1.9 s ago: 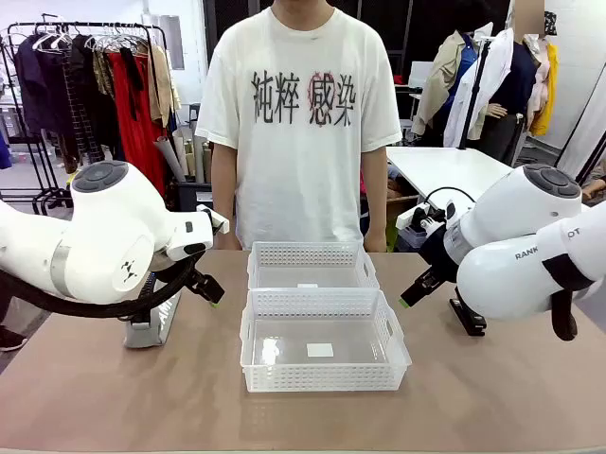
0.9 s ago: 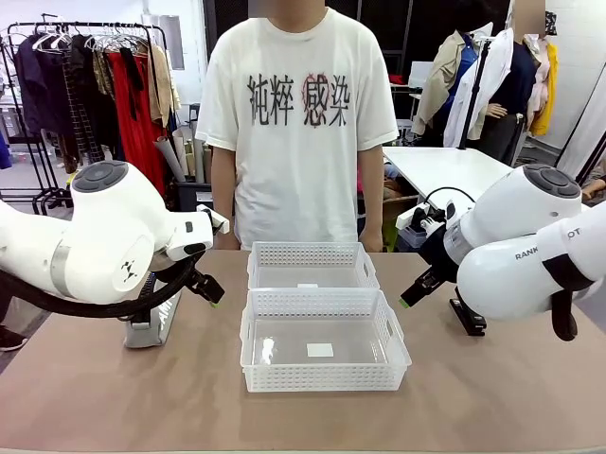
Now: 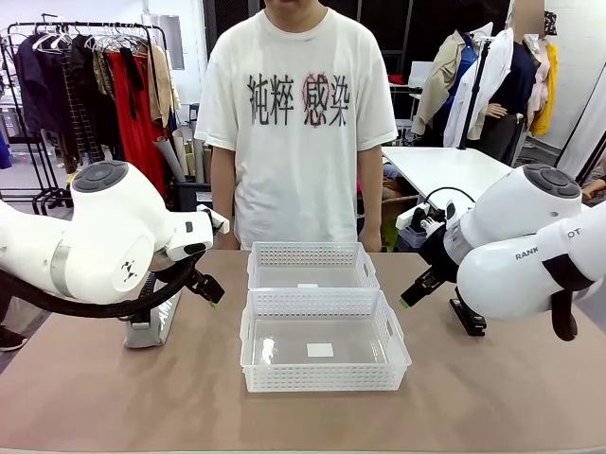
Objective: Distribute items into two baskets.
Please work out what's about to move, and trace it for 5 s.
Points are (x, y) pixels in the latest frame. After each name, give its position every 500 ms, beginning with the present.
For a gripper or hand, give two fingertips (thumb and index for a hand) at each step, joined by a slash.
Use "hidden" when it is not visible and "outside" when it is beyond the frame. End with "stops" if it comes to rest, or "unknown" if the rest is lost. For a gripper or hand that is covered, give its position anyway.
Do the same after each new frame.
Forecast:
hand on the left: (239, 257)/(231, 266) (238, 257)/(230, 266) (238, 257)/(230, 266) (238, 257)/(231, 265) (239, 256)/(232, 264) (240, 255)/(233, 263) (241, 254)/(233, 263) (240, 254)/(232, 263) (240, 254)/(232, 263) (243, 244)/(240, 255) (216, 232)/(203, 250)
robot's left gripper: (217, 304)/(186, 285) (222, 292)/(191, 276) (222, 264)/(189, 255) (222, 263)/(189, 254) (249, 244)/(222, 249) (240, 180)/(225, 210) (219, 119)/(218, 163) (212, 106)/(216, 153) (201, 83)/(209, 134) stops
robot's right gripper: (431, 284)/(403, 303) (420, 274)/(391, 288) (418, 257)/(388, 260) (417, 258)/(387, 262) (391, 245)/(364, 229) (385, 209)/(369, 173) (398, 169)/(393, 124) (406, 140)/(409, 91) (409, 138)/(414, 89) stops

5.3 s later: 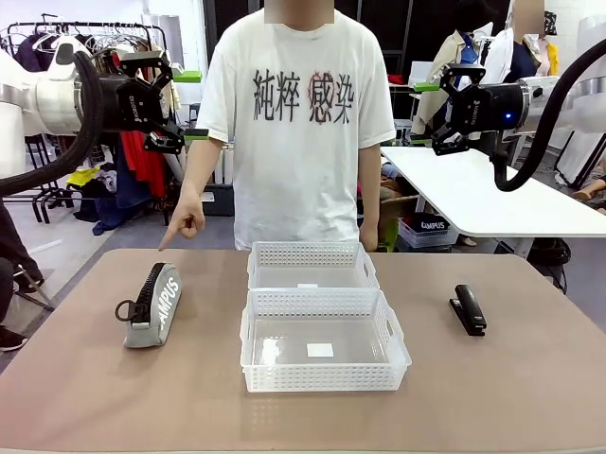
hand on the left: (187, 227)/(159, 251) (198, 232)/(169, 260) (206, 231)/(180, 258) (207, 229)/(181, 255) (207, 227)/(181, 254) (207, 228)/(183, 254) (208, 228)/(185, 254) (212, 227)/(189, 253) (215, 227)/(192, 253) (217, 228)/(195, 254) (220, 229)/(198, 255)
robot's left gripper: (202, 83)/(209, 134) (202, 83)/(209, 134) (202, 83)/(209, 134) (202, 83)/(209, 134) (206, 107)/(199, 153) (184, 172)/(149, 196) (187, 207)/(146, 221) (181, 214)/(138, 223) (176, 242)/(131, 240) (184, 267)/(142, 265) (171, 283)/(128, 283)

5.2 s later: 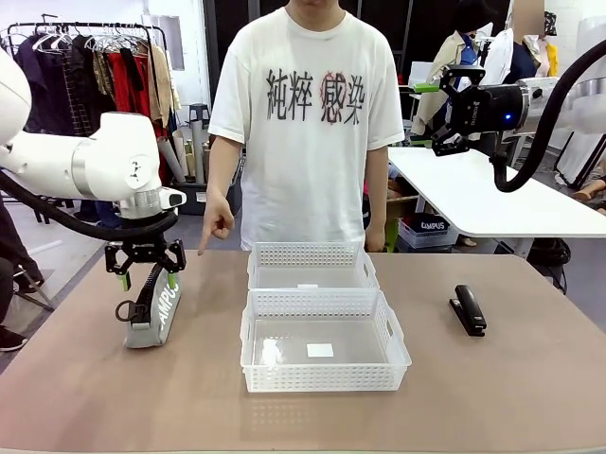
gray CAMPUS pencil case: (153, 307) (153, 307) (150, 300) (146, 278) (143, 229) (127, 188) (123, 165) (119, 147) stops
hand on the left: (221, 229)/(199, 255) (221, 229)/(199, 255) (221, 228)/(199, 254) (220, 225)/(198, 250) (220, 218)/(204, 239) (234, 222)/(238, 236) (240, 237)/(238, 248) (245, 249)/(240, 257) (258, 185)/(269, 187) (286, 220)/(279, 255) (284, 225)/(277, 262)
robot's left gripper: (171, 288)/(129, 288) (167, 296)/(141, 296) (154, 292)/(148, 292) (150, 267)/(144, 267) (145, 209)/(139, 209) (127, 162)/(121, 162) (120, 125)/(113, 125) stops

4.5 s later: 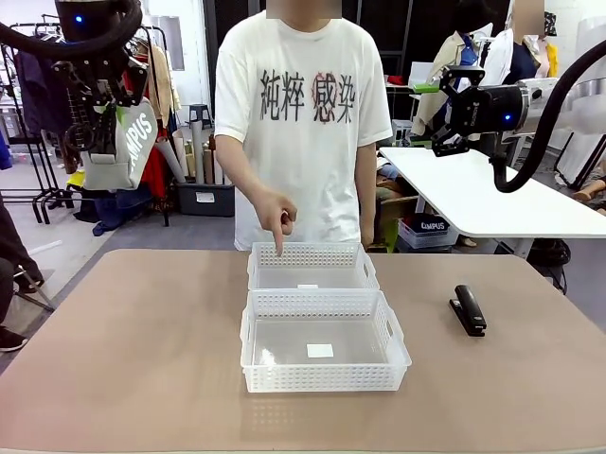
gray CAMPUS pencil case: (119, 147) (119, 147) (119, 147) (121, 146) (130, 141) (157, 130) (195, 129) (238, 141) (256, 162) (268, 176) (271, 181)
hand on the left: (286, 220)/(279, 255) (284, 225)/(277, 262) (287, 227)/(281, 263) (286, 227)/(280, 263) (285, 228)/(279, 264) (284, 229)/(279, 265) (285, 229)/(279, 266) (281, 221)/(278, 254) (257, 227)/(254, 243) (242, 231)/(240, 237) (242, 234)/(240, 240)
hand on the right: (359, 245)/(362, 253) (361, 246)/(364, 254) (365, 247)/(369, 255) (366, 250)/(371, 257) (365, 249)/(369, 256) (365, 249)/(369, 256) (365, 248)/(369, 256) (359, 240)/(366, 257) (350, 202)/(365, 185) (345, 176)/(365, 138) (346, 168)/(367, 130)
robot's left gripper: (121, 127)/(114, 127) (121, 127)/(114, 127) (121, 127)/(114, 127) (125, 130)/(119, 130) (134, 123)/(129, 122) (153, 115)/(150, 112) (197, 115)/(196, 112) (234, 130)/(233, 127) (252, 151)/(251, 149) (265, 169)/(265, 167) (265, 171)/(265, 169)

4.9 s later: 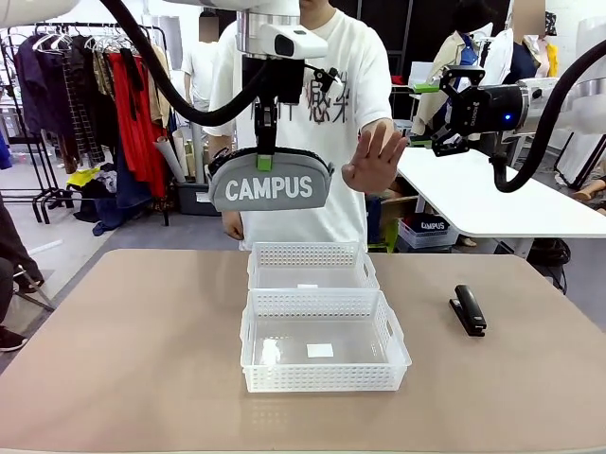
gray CAMPUS pencil case: (271, 181) (271, 181) (271, 182) (271, 182) (271, 182) (271, 182) (271, 182) (287, 200) (315, 229) (324, 266) (328, 291)
hand on the left: (241, 234)/(240, 239) (245, 236)/(243, 243) (247, 237)/(244, 244) (245, 237)/(242, 244) (243, 237)/(241, 244) (241, 239)/(240, 246) (240, 242)/(237, 248) (243, 244)/(239, 251) stops
hand on the right: (346, 169)/(366, 131) (346, 165)/(368, 123) (346, 165)/(366, 121) (345, 187)/(361, 168) (344, 209)/(356, 216) (344, 222)/(355, 245) (345, 220)/(358, 243) (349, 223)/(358, 244) stops
robot's left gripper: (265, 171)/(265, 169) (265, 171)/(265, 169) (265, 171)/(265, 169) (265, 171)/(265, 169) (265, 171)/(265, 169) (265, 171)/(265, 169) (265, 171)/(265, 169) (279, 188)/(279, 186) (312, 221)/(312, 219) (319, 258)/(319, 256) (323, 282)/(323, 279)

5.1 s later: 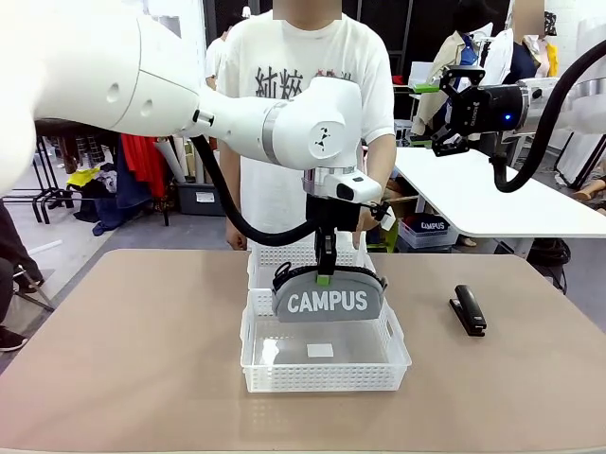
gray CAMPUS pencil case: (329, 295) (330, 294) (333, 304) (336, 318) (328, 325) (323, 328) stops
hand on the right: (347, 225)/(356, 249) (347, 227)/(357, 252) (347, 228)/(358, 253) (348, 234)/(358, 258) (350, 237)/(360, 262) (351, 238)/(361, 264) (352, 237)/(362, 262) (351, 236)/(361, 259) (351, 235)/(360, 258) (350, 231)/(358, 253) (349, 228)/(357, 248)
robot's left gripper: (323, 285)/(323, 282) (325, 285)/(325, 282) (328, 295)/(328, 293) (330, 310)/(330, 307) (325, 317)/(324, 314) (320, 323)/(319, 316) (321, 324)/(319, 305) (322, 321)/(319, 296) (322, 322)/(319, 297) (322, 321)/(319, 296) (321, 304)/(316, 283)

